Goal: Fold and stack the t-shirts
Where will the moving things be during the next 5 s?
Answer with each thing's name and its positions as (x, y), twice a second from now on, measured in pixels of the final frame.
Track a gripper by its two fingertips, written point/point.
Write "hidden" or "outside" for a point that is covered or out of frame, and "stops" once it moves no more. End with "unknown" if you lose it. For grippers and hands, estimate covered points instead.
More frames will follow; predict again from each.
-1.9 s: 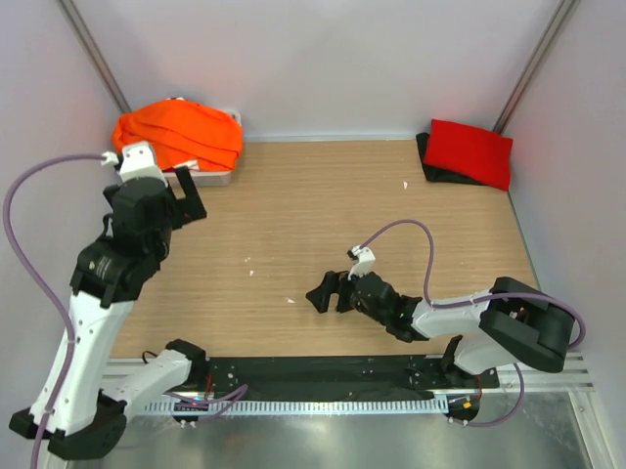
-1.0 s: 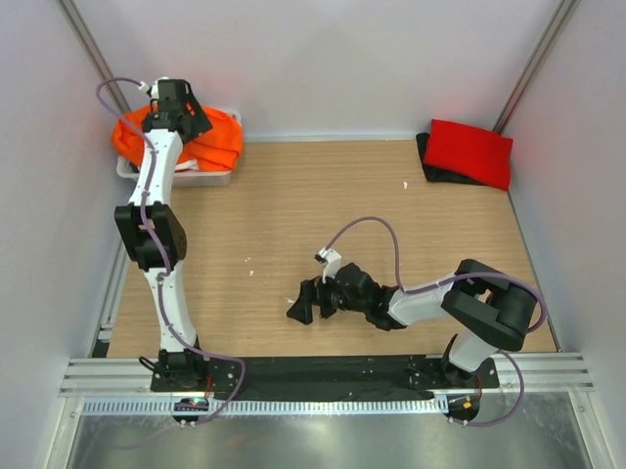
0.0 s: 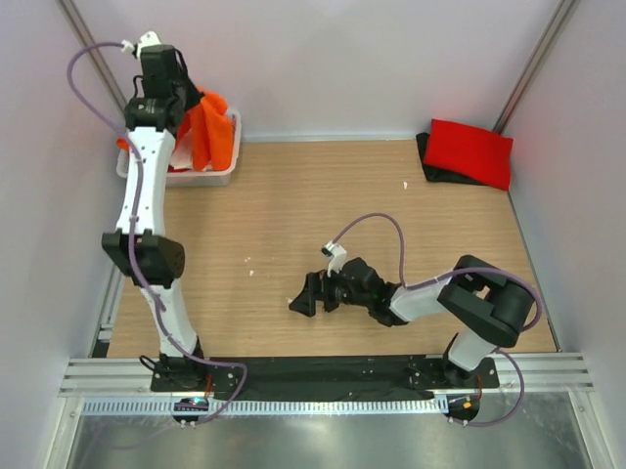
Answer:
orange t-shirt: (192, 130) (253, 146) (296, 239) (297, 241) (298, 242) (324, 238) (341, 239) (347, 241) (347, 241) (340, 243) (337, 259)
robot's left gripper: (194, 93)/(194, 92) (211, 75)/(215, 73) (253, 244)/(288, 247) (233, 282)/(263, 278) (250, 277)/(272, 274) (258, 275)/(258, 275) (267, 265)/(290, 269) (332, 263)/(354, 274) (331, 255)/(351, 263) (330, 254)/(330, 254) (316, 263)/(318, 265)
robot's right gripper: (291, 304)/(311, 294) (350, 242)/(379, 237) (366, 250)/(401, 252) (324, 279)/(357, 276) (317, 273)/(330, 273) (379, 229)/(379, 229) (409, 227)/(439, 241) (409, 234)/(439, 247) (408, 237)/(438, 249) (407, 238)/(437, 250) (387, 262)/(415, 271)

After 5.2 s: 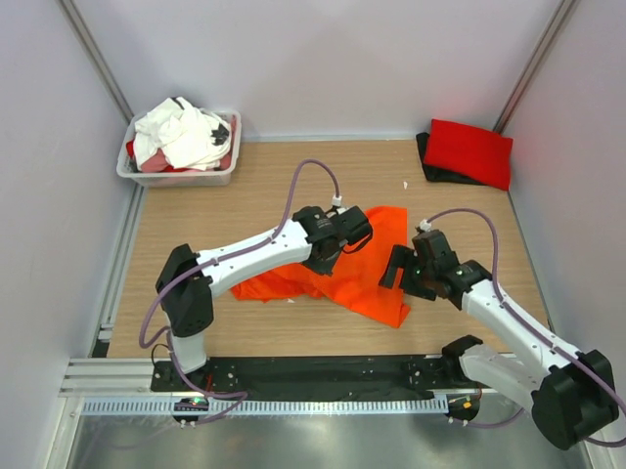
orange t-shirt: (337, 267) (336, 265) (332, 260) (332, 260) (333, 265) (329, 286) (330, 286) (326, 287) (314, 269) (317, 270) (299, 261)
robot's left gripper: (312, 267)/(314, 268) (303, 279)/(308, 282) (293, 302)/(310, 311) (302, 296)/(318, 306) (307, 292)/(307, 292) (309, 275)/(310, 275) (302, 289)/(303, 289) (293, 291)/(294, 291) (272, 280)/(273, 280) (256, 290)/(257, 290) (282, 180)/(283, 180)
robot's right gripper: (380, 283)/(408, 291) (372, 308)/(401, 314) (369, 303)/(403, 308) (367, 300)/(401, 304) (367, 299)/(400, 303) (354, 315)/(383, 317) (336, 320)/(365, 321) (346, 311)/(346, 311) (406, 232)/(406, 232) (393, 229)/(421, 238) (356, 287)/(383, 290)

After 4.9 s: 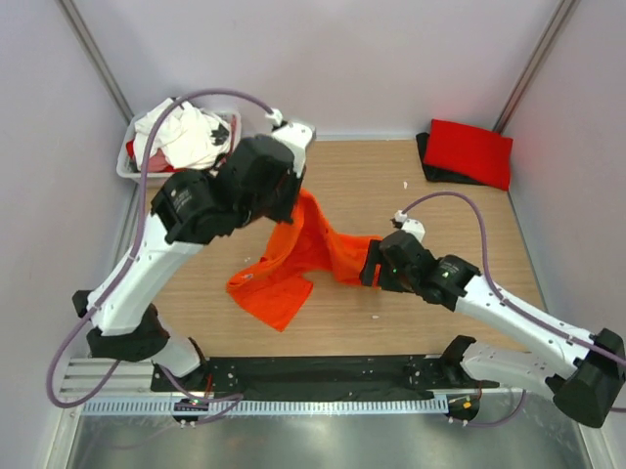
orange t-shirt: (299, 261) (296, 261) (292, 260) (291, 259) (291, 259) (303, 245) (322, 263) (336, 269) (345, 251) (349, 242) (347, 244)
robot's left gripper: (293, 199)/(294, 199) (272, 203)/(272, 203) (238, 197)/(238, 197) (235, 204)/(236, 204) (237, 206)/(237, 206) (243, 182)/(244, 182) (183, 220)/(184, 221) (224, 135)/(225, 135) (235, 190)/(268, 184) (245, 235)/(277, 230) (277, 266)/(306, 263)
robot's right gripper: (362, 274)/(389, 279) (341, 281)/(369, 282) (343, 274)/(365, 275) (348, 281)/(367, 283) (356, 279)/(356, 280) (374, 227)/(375, 227) (491, 239)/(491, 239) (456, 165)/(456, 165) (403, 190)/(436, 201) (385, 225)/(416, 235) (356, 257)/(386, 263)

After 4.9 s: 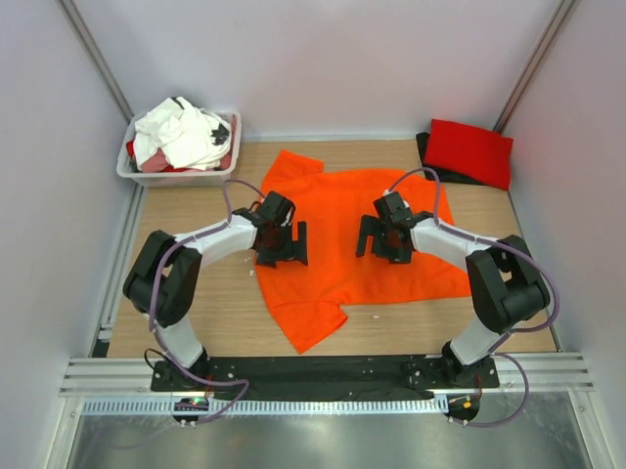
orange t-shirt: (349, 242) (327, 255) (322, 265) (321, 267) (321, 267) (321, 267) (324, 265) (326, 264) (326, 264) (326, 263) (335, 251)
robot's left gripper: (277, 266)/(306, 262) (247, 283)/(278, 279) (234, 279)/(266, 276) (219, 261)/(253, 260) (212, 262)/(246, 262) stops
robot's right gripper: (359, 255)/(389, 261) (329, 270)/(360, 275) (328, 265)/(361, 270) (395, 190)/(421, 204) (397, 199)/(419, 213) (395, 209)/(397, 210) (401, 178)/(424, 187) (411, 206)/(437, 217) (364, 185)/(389, 192) (358, 182)/(381, 188) (363, 167)/(386, 175)

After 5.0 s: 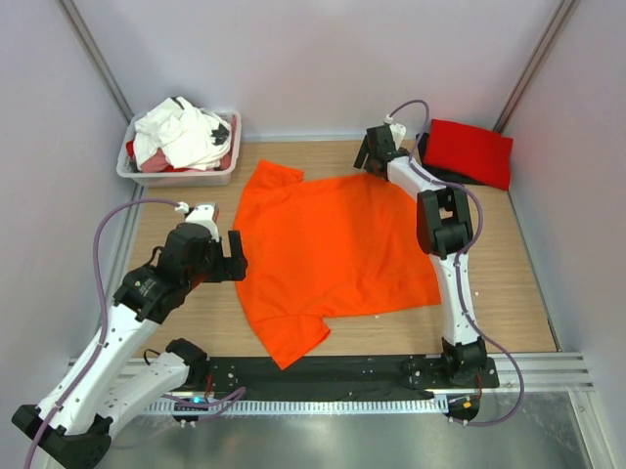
orange t-shirt: (335, 251) (335, 251) (335, 251) (335, 251) (335, 251) (335, 248) (335, 246) (335, 245) (335, 245) (336, 245) (334, 236)
robot's left gripper: (212, 262)/(246, 261) (219, 269)/(252, 269) (252, 348)/(280, 351) (282, 361)/(304, 365) (290, 360)/(294, 360) (272, 336)/(272, 336) (264, 319)/(264, 319) (265, 319)/(266, 319) (263, 319)/(264, 319) (264, 318)/(264, 318) (266, 286)/(267, 286)
robot's right gripper: (363, 166)/(386, 174) (363, 157)/(388, 166) (416, 172)/(449, 185) (416, 223)/(447, 236) (413, 236)/(444, 248) (416, 276)/(443, 294) (438, 291)/(453, 314) (443, 295)/(452, 310) (445, 295)/(446, 296) (445, 292)/(445, 293) (437, 266)/(437, 266)

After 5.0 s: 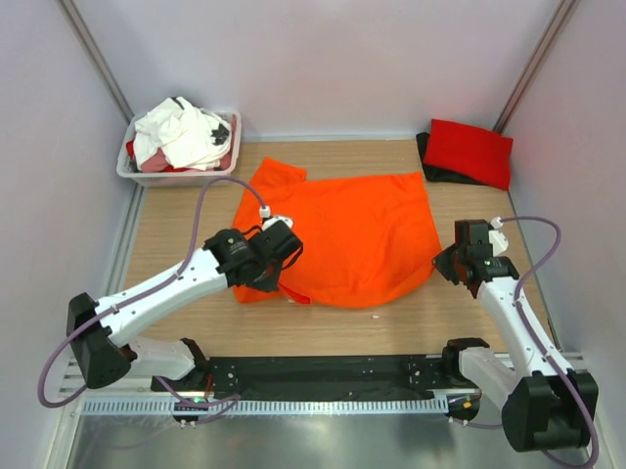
orange t-shirt: (334, 235) (332, 227) (333, 225) (334, 224) (336, 222) (344, 219) (344, 219) (344, 221) (339, 235) stops
robot's left gripper: (265, 283)/(266, 283) (255, 246)/(256, 247) (264, 235)/(264, 235) (265, 225)/(266, 225) (260, 222)/(261, 223) (256, 202)/(272, 206) (252, 233)/(274, 233) (273, 255)/(290, 253) (252, 272)/(269, 271) (245, 232)/(272, 232) (259, 163)/(282, 163)
robot's right gripper: (436, 263)/(437, 264) (431, 238)/(431, 238) (433, 225)/(433, 225) (433, 228)/(433, 228) (436, 229)/(436, 230) (436, 199)/(455, 220) (437, 206)/(456, 225) (410, 230)/(426, 244) (399, 262)/(418, 278) (401, 229)/(423, 245) (374, 271)/(390, 281)

